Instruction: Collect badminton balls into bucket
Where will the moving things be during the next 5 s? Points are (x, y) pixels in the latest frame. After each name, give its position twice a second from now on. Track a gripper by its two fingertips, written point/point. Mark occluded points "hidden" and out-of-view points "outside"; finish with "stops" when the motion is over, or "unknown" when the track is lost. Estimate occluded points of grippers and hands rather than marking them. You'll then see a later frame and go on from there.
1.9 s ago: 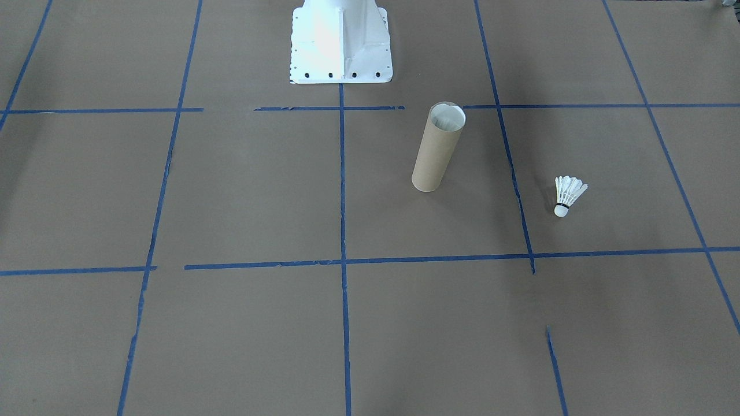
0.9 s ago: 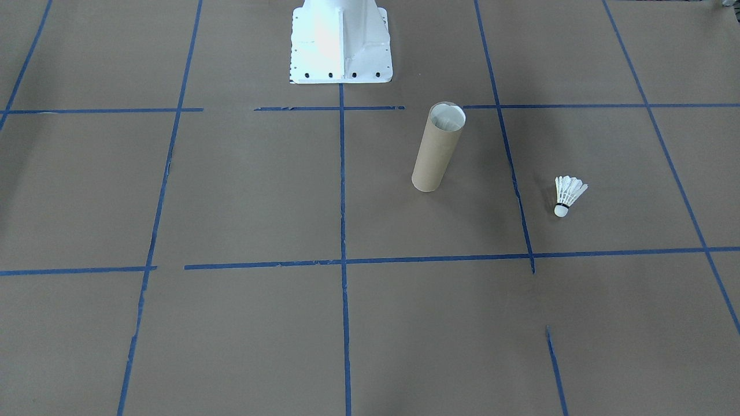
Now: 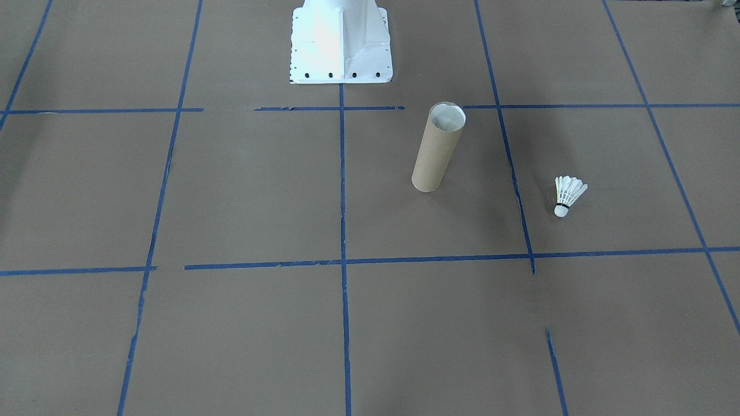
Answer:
white feather shuttlecock: (568, 194) (568, 194) (568, 194) (568, 194) (568, 194) (567, 193) (564, 181) (560, 170) (549, 157) (536, 143) (523, 129)
black two-finger gripper: outside outside (651, 162)/(670, 164) (602, 173)/(608, 171) (581, 184)/(585, 180) (566, 191)/(570, 187) (563, 179)/(567, 175) (559, 167)/(564, 162) (546, 153)/(550, 148) (531, 138)/(535, 134) (516, 124)/(520, 120)

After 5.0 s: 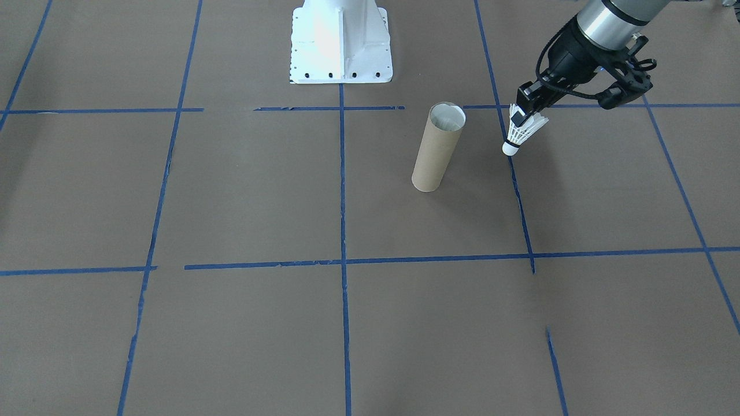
white feather shuttlecock: (523, 129) (506, 112) (490, 94) (475, 94) (460, 101) (454, 110) (448, 120) stops
black two-finger gripper: (516, 124)/(520, 120) (497, 107)/(502, 104) (478, 90)/(483, 88) (462, 92)/(466, 89) (446, 101)/(451, 98) (442, 109)/(447, 107) (437, 117)/(443, 116) outside outside outside outside

